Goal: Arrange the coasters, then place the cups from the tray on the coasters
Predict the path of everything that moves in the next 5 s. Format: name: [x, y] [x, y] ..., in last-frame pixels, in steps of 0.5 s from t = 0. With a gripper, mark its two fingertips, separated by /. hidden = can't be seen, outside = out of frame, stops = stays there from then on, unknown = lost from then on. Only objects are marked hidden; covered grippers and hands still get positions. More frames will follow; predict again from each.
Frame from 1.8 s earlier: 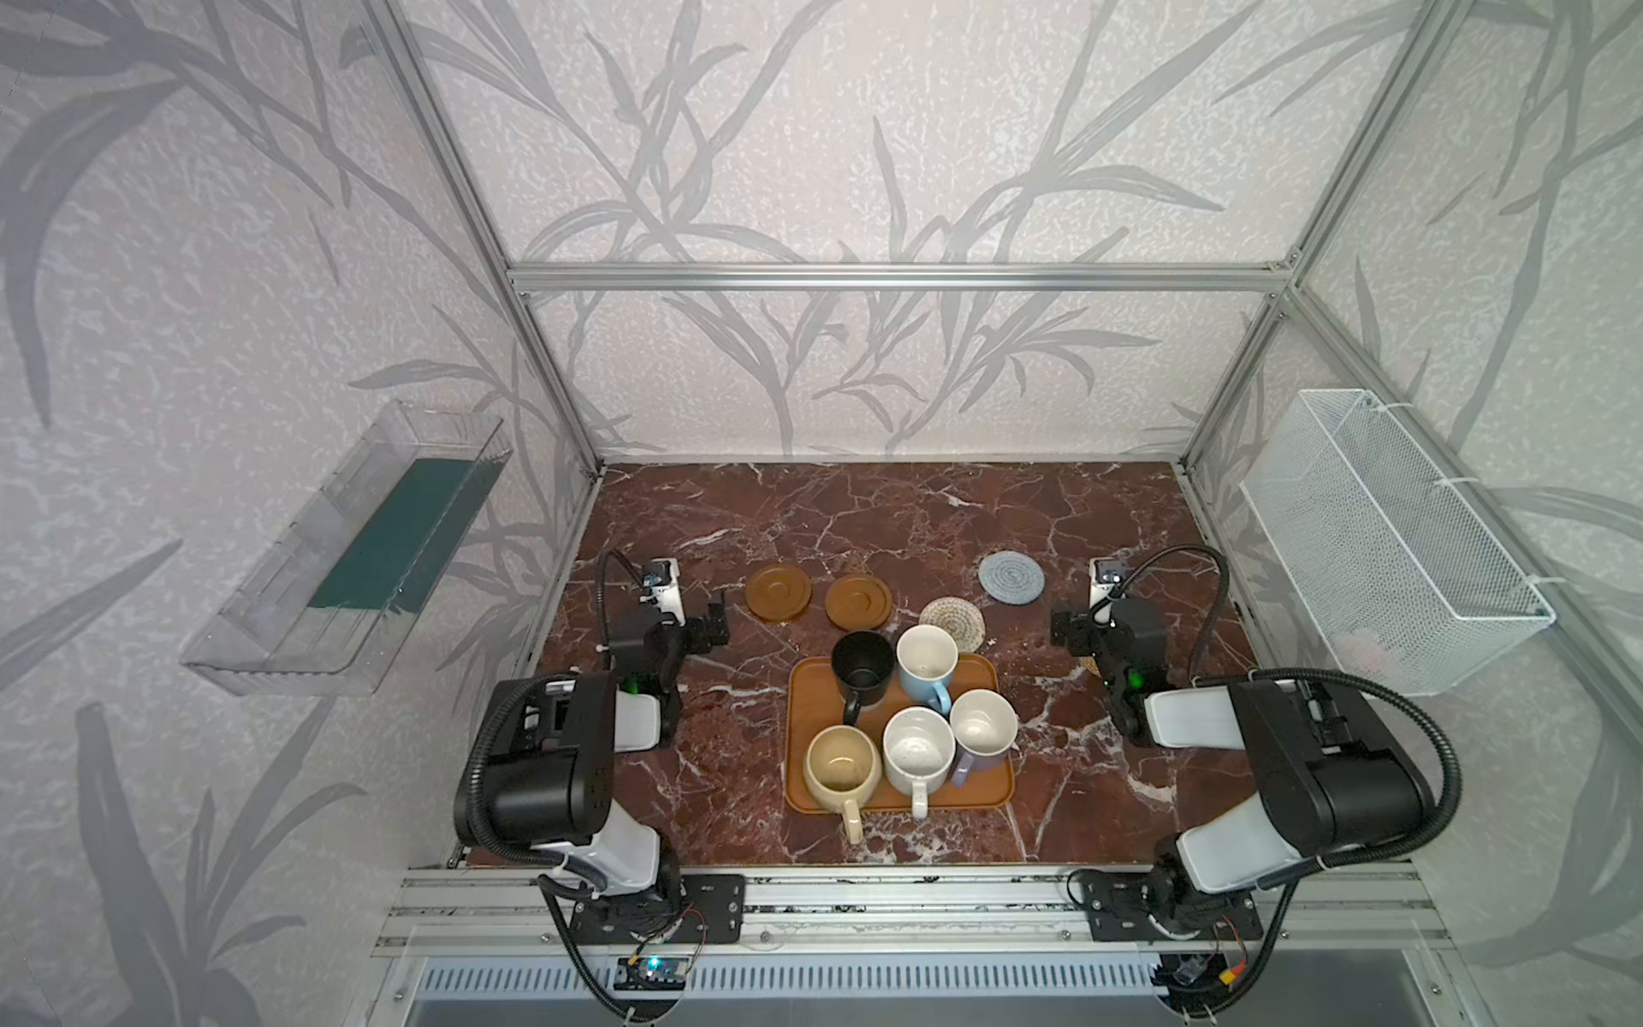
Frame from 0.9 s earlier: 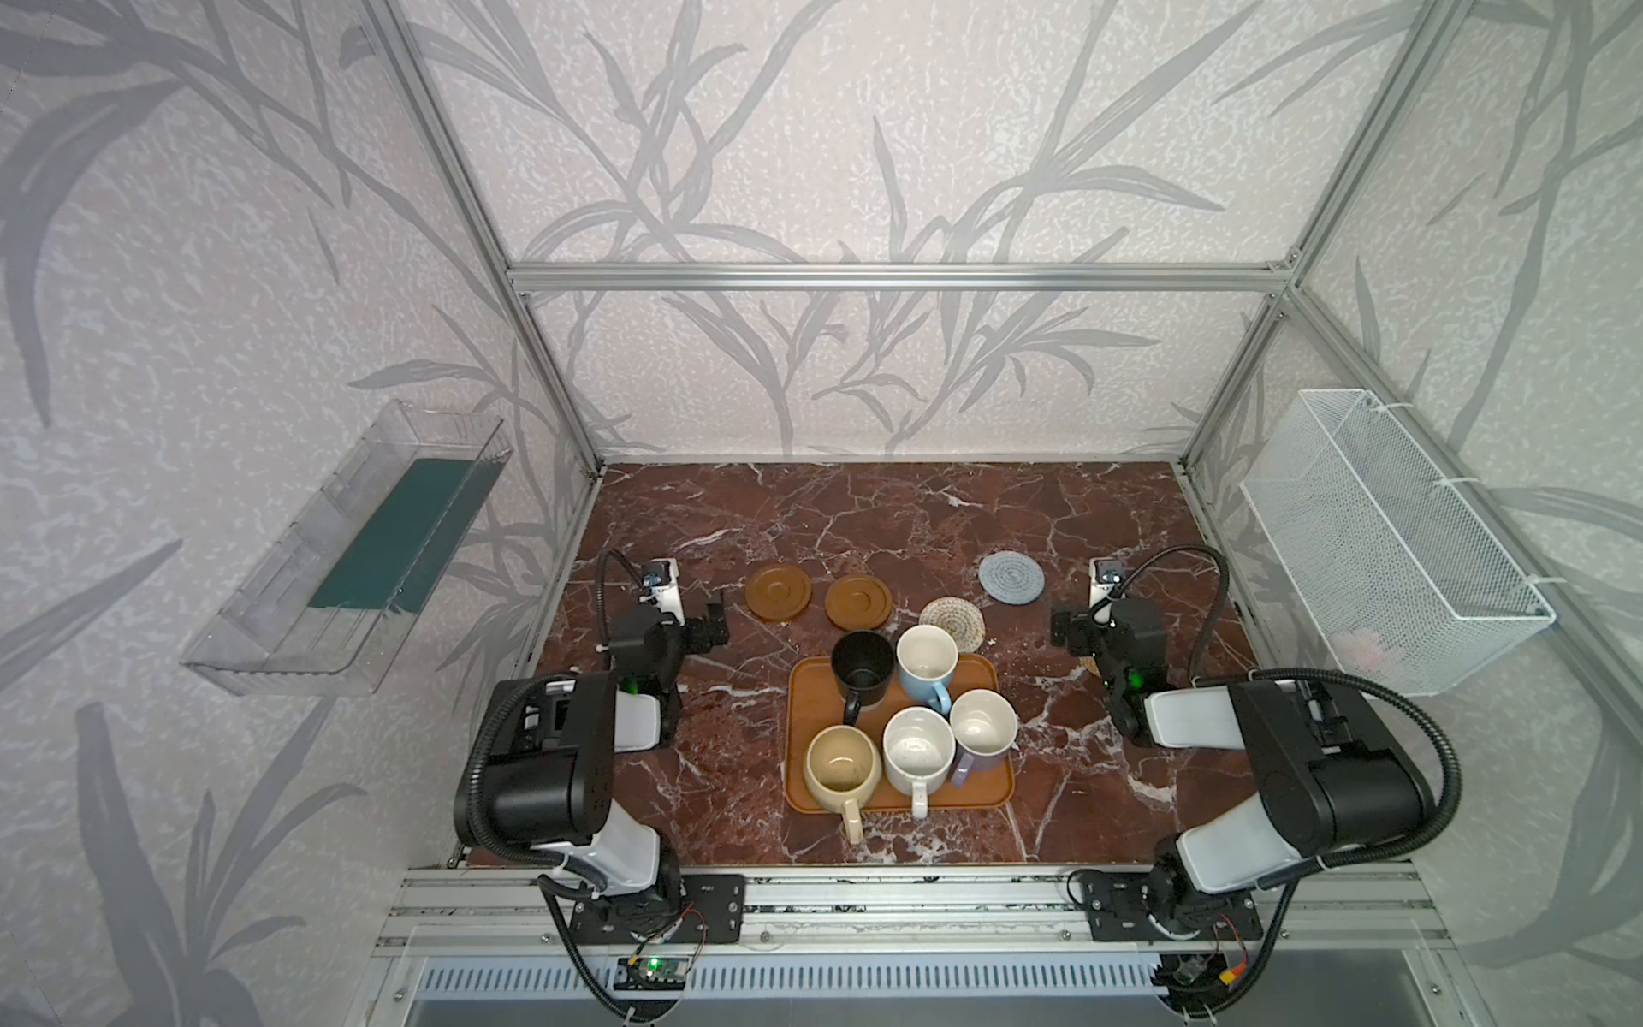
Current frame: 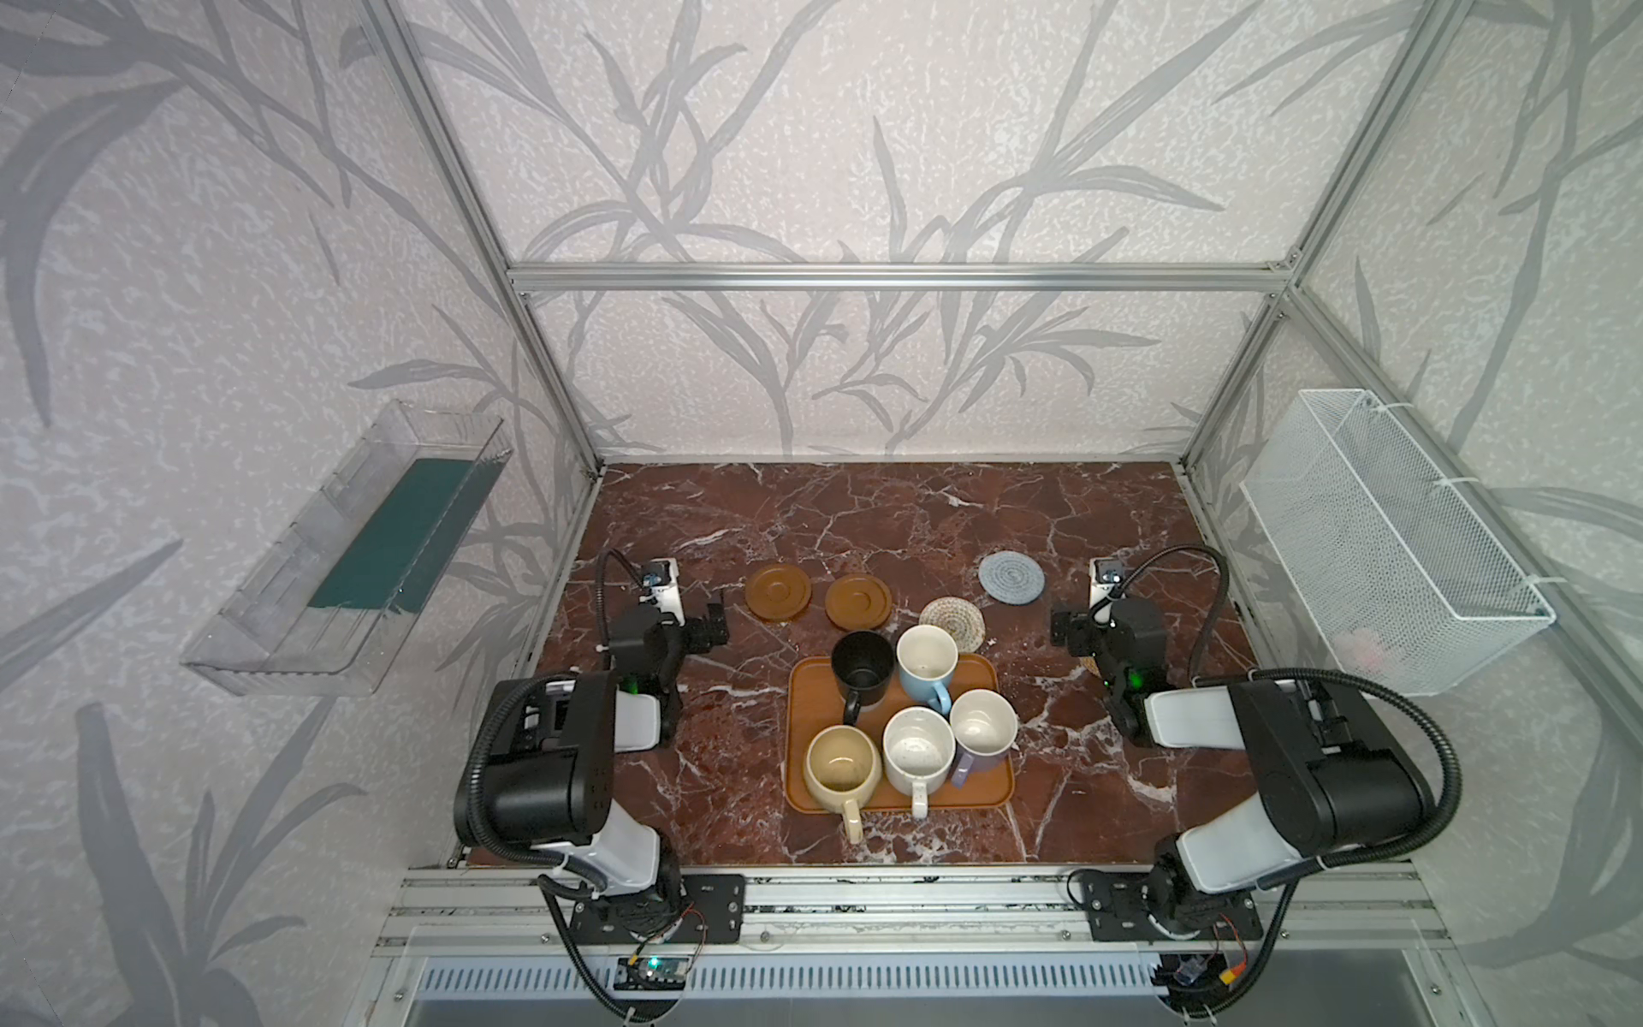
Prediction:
robot's left gripper: [663, 595]/[722, 594] [630, 570]/[696, 561] [680, 572]/[732, 547] [718, 597]/[766, 573] [739, 593]/[780, 581] [738, 604]/[774, 597] [731, 601]/[758, 596] [723, 600]/[757, 593] [775, 562]/[820, 556] [821, 590]/[861, 589] [825, 597]/[856, 598]
robot's right gripper: [1058, 599]/[1122, 596] [1072, 567]/[1141, 565] [1041, 563]/[1103, 559] [999, 577]/[1059, 567] [996, 582]/[1054, 575] [995, 588]/[1052, 582] [994, 596]/[1052, 590] stops

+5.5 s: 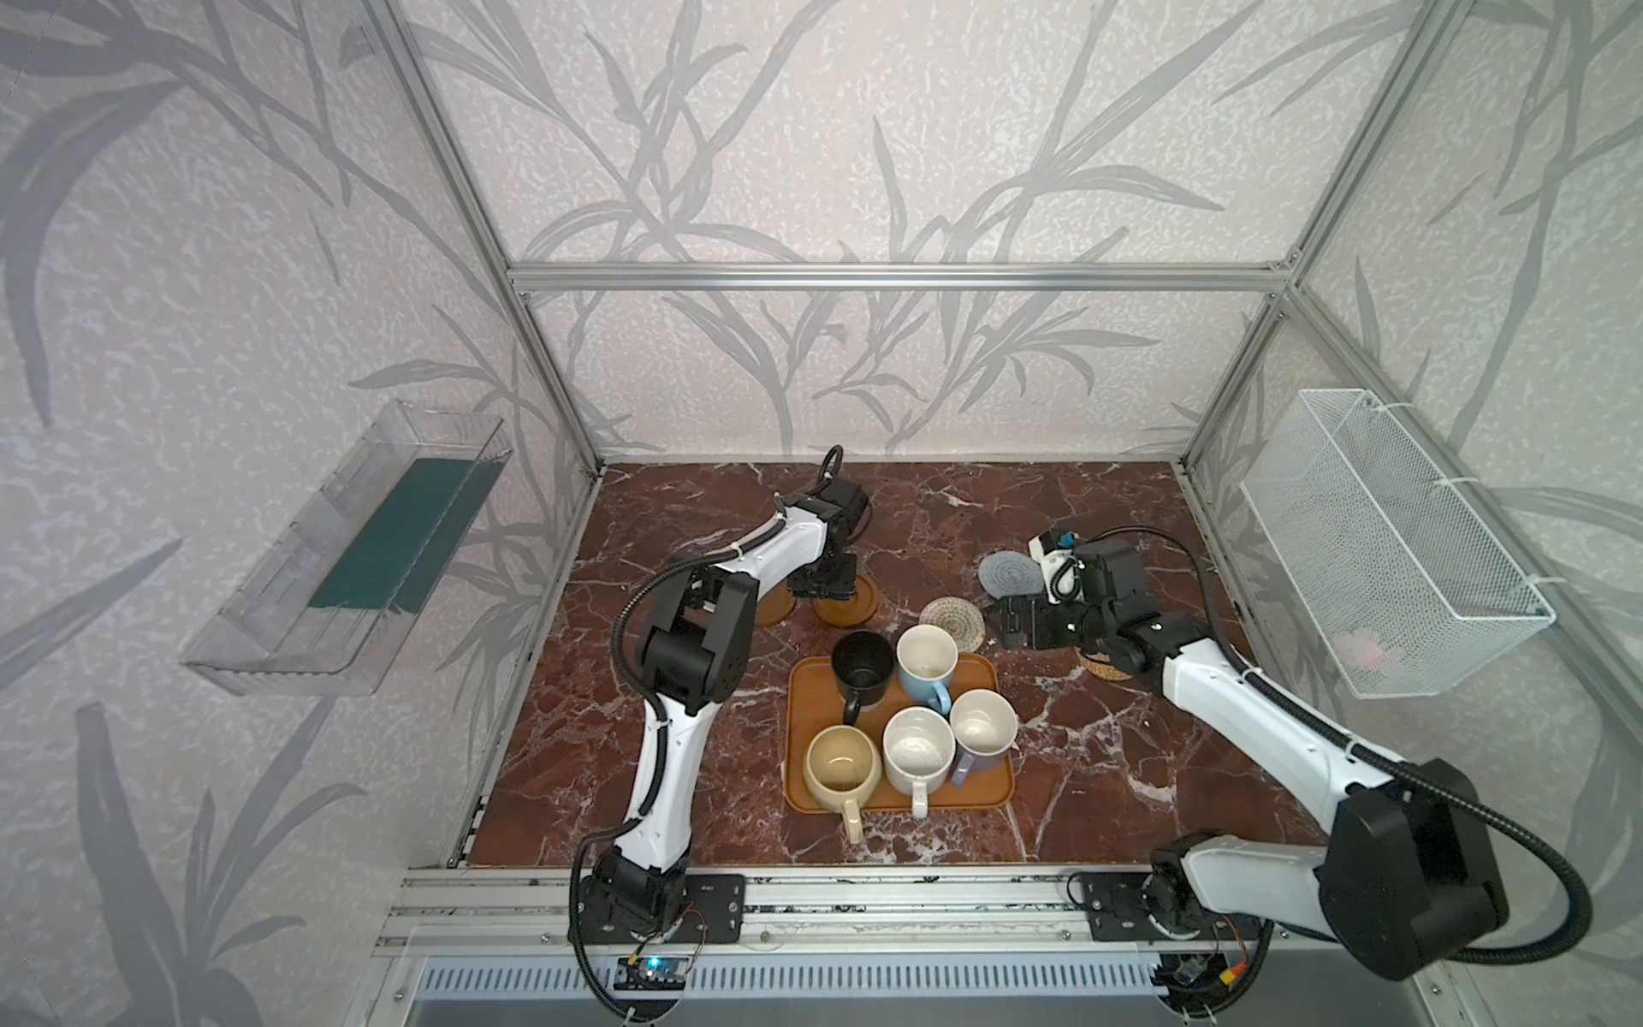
cream woven coaster: [952, 624] [952, 624] [952, 624] [952, 624] [948, 620] [940, 607] [932, 593] stops
robot's left gripper: [810, 593]/[835, 594] [808, 592]/[833, 594] [805, 563]/[842, 562] [808, 557]/[868, 547] [810, 578]/[867, 567] [799, 585]/[854, 572] [796, 598]/[851, 583] [797, 598]/[851, 582] [810, 591]/[862, 577] [843, 587]/[895, 576] [863, 585]/[917, 576]
robot's right gripper: [983, 615]/[1037, 611] [978, 614]/[1031, 615] [974, 619]/[1025, 622] [957, 626]/[1004, 627] [948, 623]/[985, 621] [941, 602]/[970, 599] [934, 586]/[961, 583] [936, 587]/[970, 582] [949, 558]/[1009, 554] [1006, 571]/[1060, 574] [1005, 575]/[1049, 574]

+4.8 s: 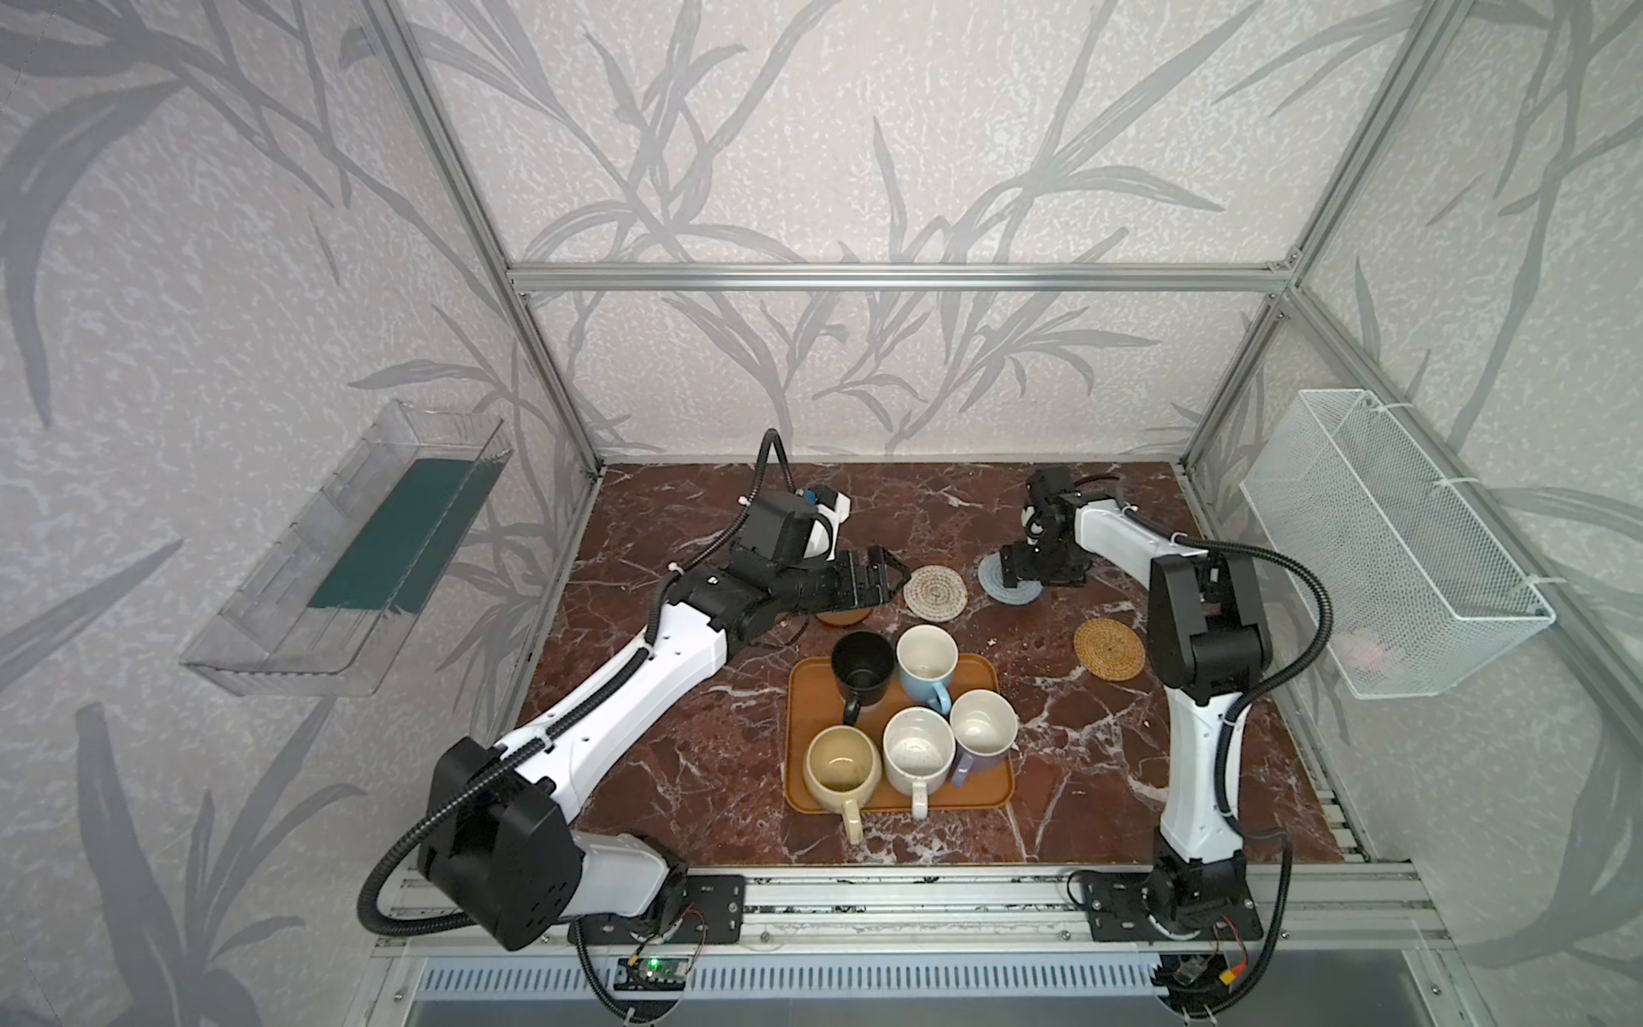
robot's left gripper: [856, 584]/[910, 575] [865, 581]/[920, 573] [868, 579]/[923, 571] [869, 582]/[924, 574] [867, 584]/[923, 577] [863, 587]/[919, 580] [886, 588]/[947, 589] [938, 610]/[1003, 621] [966, 606]/[1033, 622] stops
robot's right gripper: [1004, 582]/[1052, 582] [1008, 580]/[1045, 578] [1013, 587]/[1043, 585] [1014, 603]/[1044, 600] [1012, 602]/[1042, 598] [1008, 567]/[1055, 563] [1038, 589]/[1104, 588] [1064, 645]/[1129, 655] [1078, 671]/[1124, 680] [1081, 658]/[1120, 664] [1076, 650]/[1109, 653]

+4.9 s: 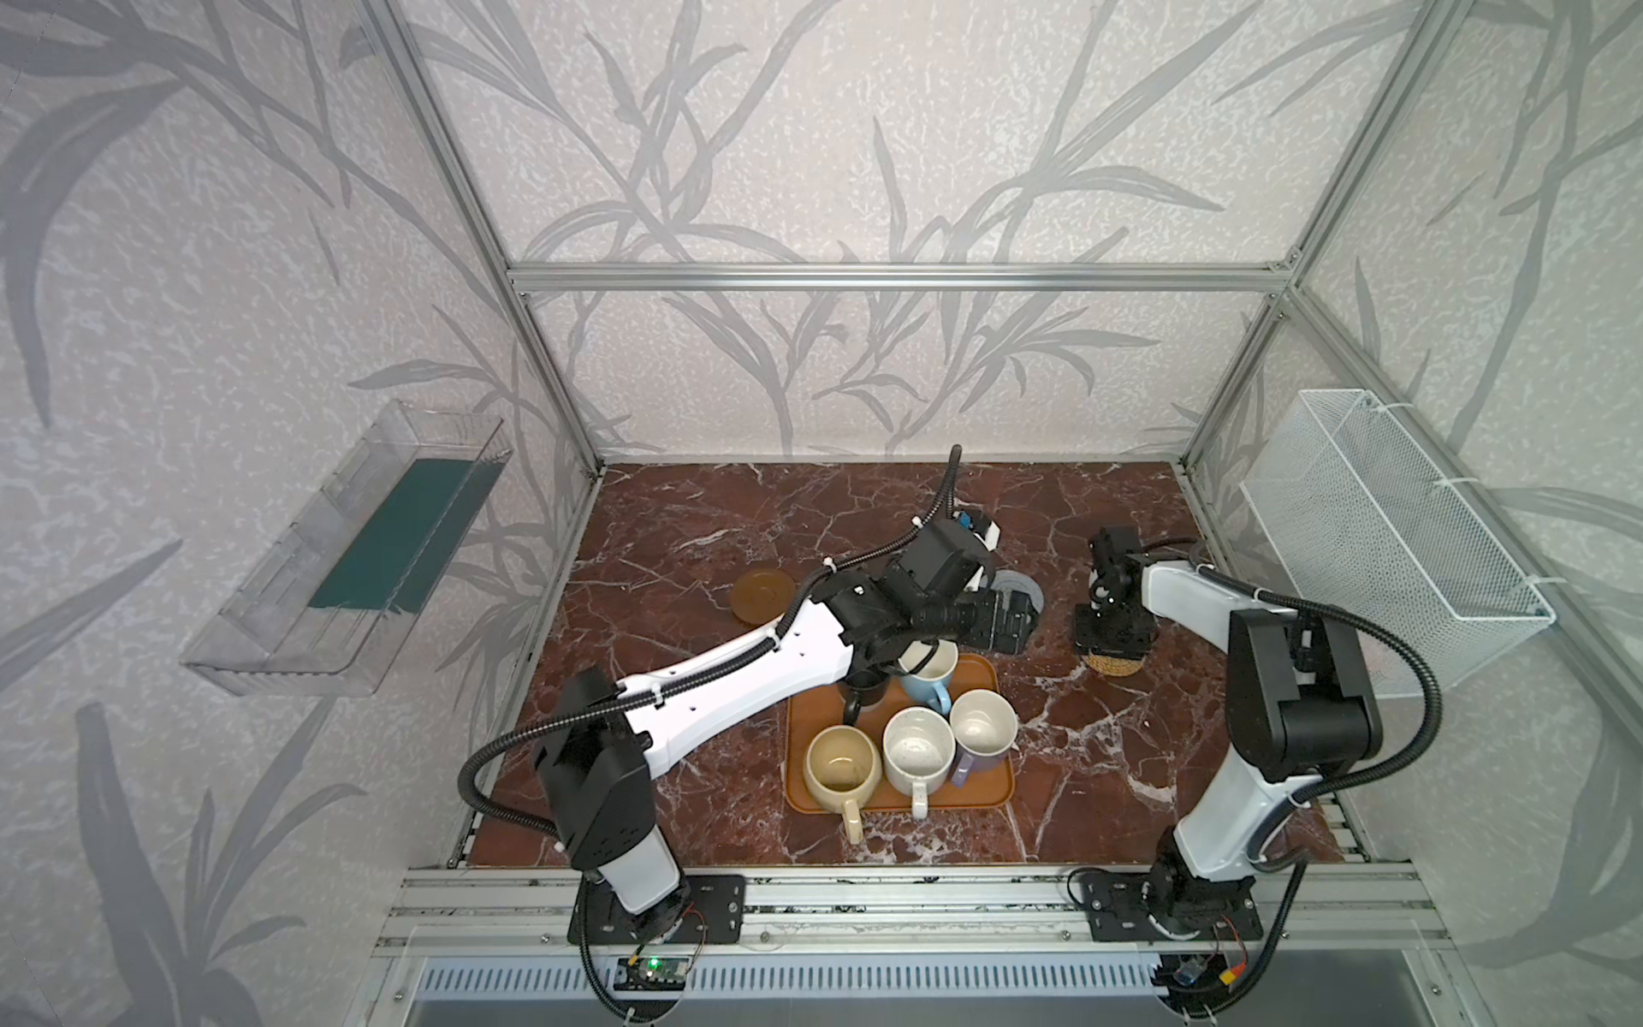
tan rattan coaster: [1112, 644] [1106, 632] [1099, 614] [1090, 603] [1083, 598] [1083, 598] [1083, 598] hidden hidden hidden hidden
robot's left gripper: [970, 605]/[1037, 620] [963, 608]/[1029, 622] [958, 604]/[1024, 616] [959, 604]/[1024, 615] [959, 604]/[1024, 615] [944, 591]/[1011, 601] [849, 615]/[908, 621] [823, 676]/[861, 681] [830, 699]/[861, 705] [838, 702]/[860, 707] [845, 700]/[854, 702]
robot's right gripper: [1077, 651]/[1110, 655] [1070, 633]/[1100, 636] [1063, 615]/[1092, 618] [1055, 603]/[1082, 605] [1052, 601]/[1078, 603] [1048, 592]/[1084, 594] [1025, 575]/[1088, 573] [961, 642]/[1015, 626] [949, 640]/[1001, 627] stops

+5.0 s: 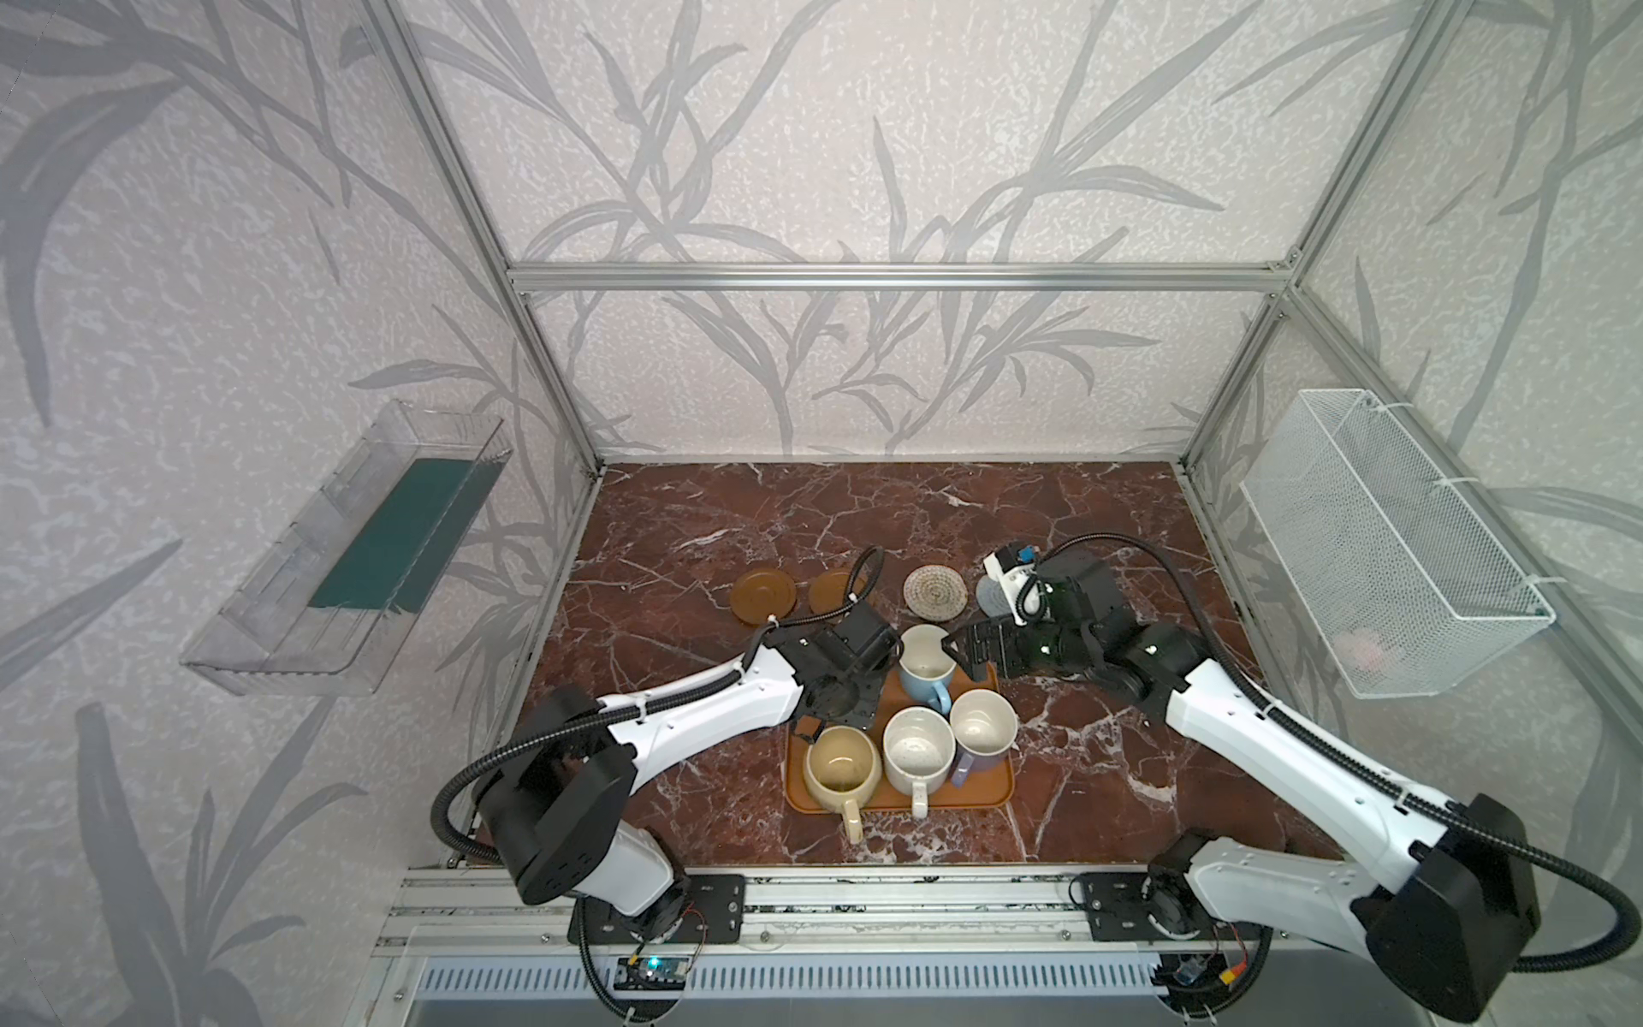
black mug: [863, 670] [858, 659] [850, 644] [809, 604] [780, 570] [780, 566] [770, 567] [762, 571] stops
robot's left gripper: [845, 700]/[854, 702] [842, 695]/[852, 697] [836, 675]/[846, 677] [804, 635]/[814, 635] [771, 612]/[781, 612] [764, 609]/[773, 609] [758, 602]/[767, 601] [754, 607]/[763, 607] [746, 608]/[773, 605] [723, 584]/[787, 575] [754, 580]/[816, 568]
robot's right gripper: [942, 646]/[994, 632] [945, 645]/[998, 631] [919, 662]/[967, 638] [877, 672]/[926, 641] [857, 639]/[911, 615] [838, 620]/[892, 600] [845, 633]/[899, 617] [845, 633]/[899, 617] [848, 634]/[903, 617] [877, 629]/[935, 609] [921, 667]/[977, 647]

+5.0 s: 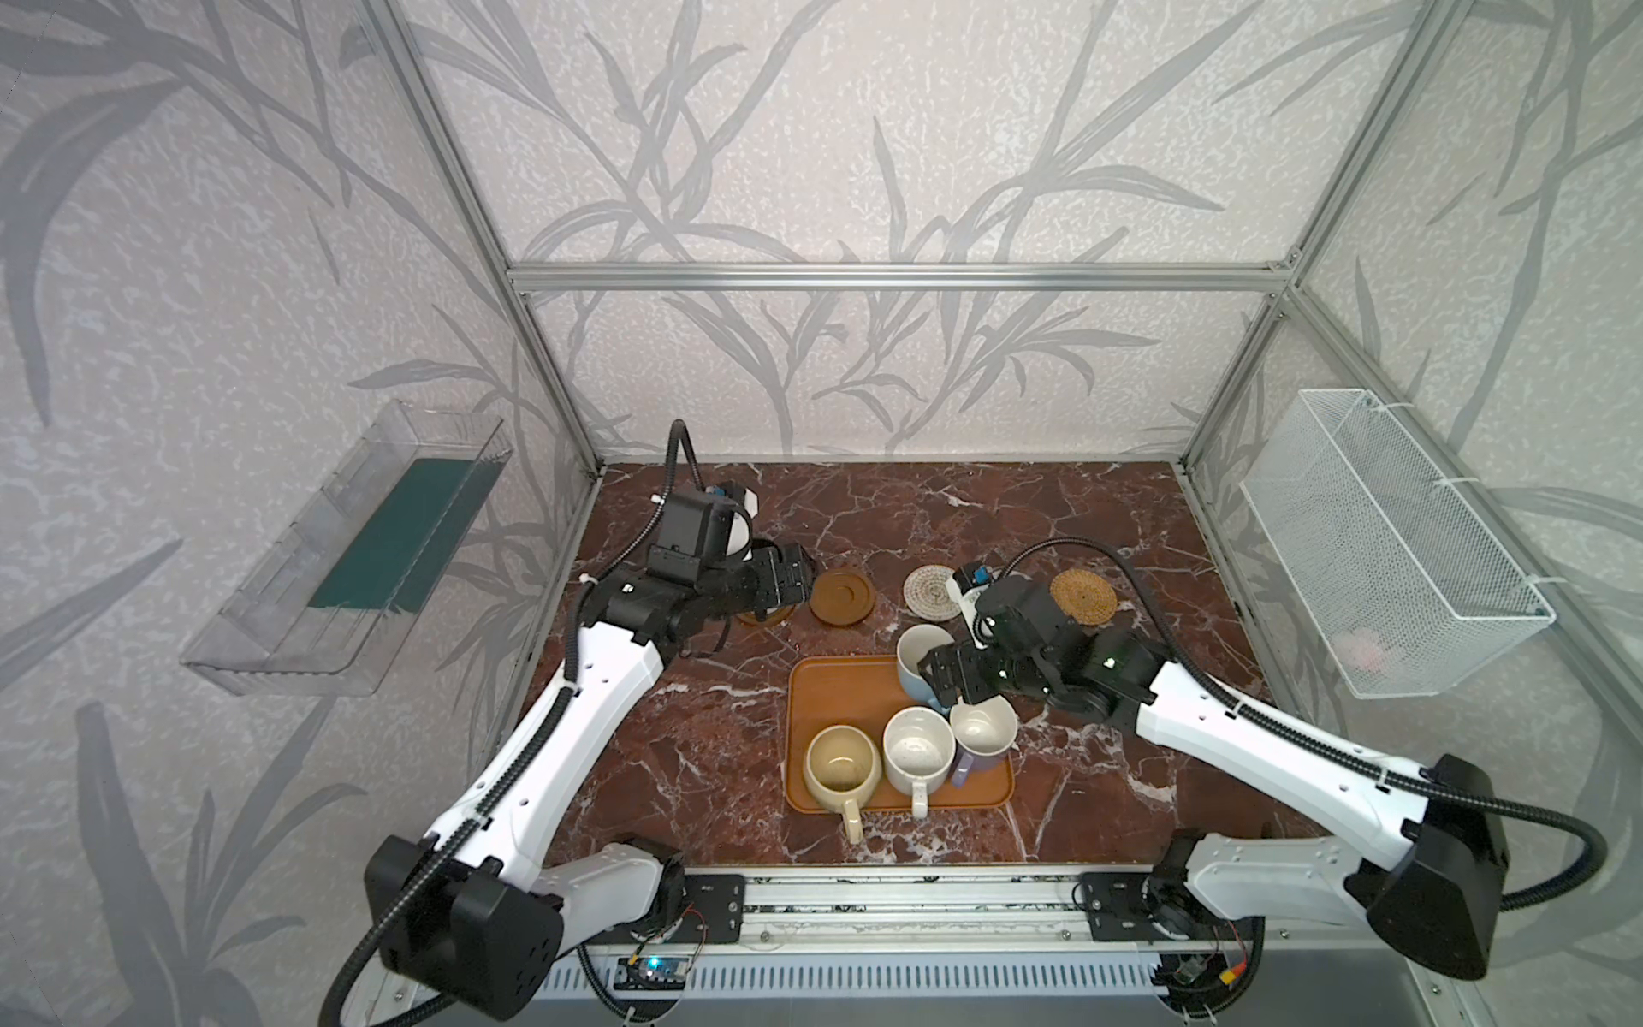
light blue mug: [927, 665] [927, 665] [927, 665] [923, 660] [920, 653] [922, 644] [899, 596] [860, 573] [839, 570] stops
robot's left gripper: [754, 580]/[816, 568] [797, 633]/[851, 621] [826, 653]/[878, 642] [826, 651]/[878, 639] [824, 652]/[876, 640] [819, 646]/[871, 632] [788, 628]/[838, 605] [764, 636]/[813, 608] [755, 641]/[804, 612] stops
robot's right gripper: [921, 667]/[977, 647] [935, 685]/[962, 676] [932, 692]/[950, 686] [926, 687]/[943, 682] [927, 685]/[934, 683] [928, 674]/[937, 671] [900, 625]/[909, 623] [861, 603]/[870, 601] [842, 599]/[851, 597] stops

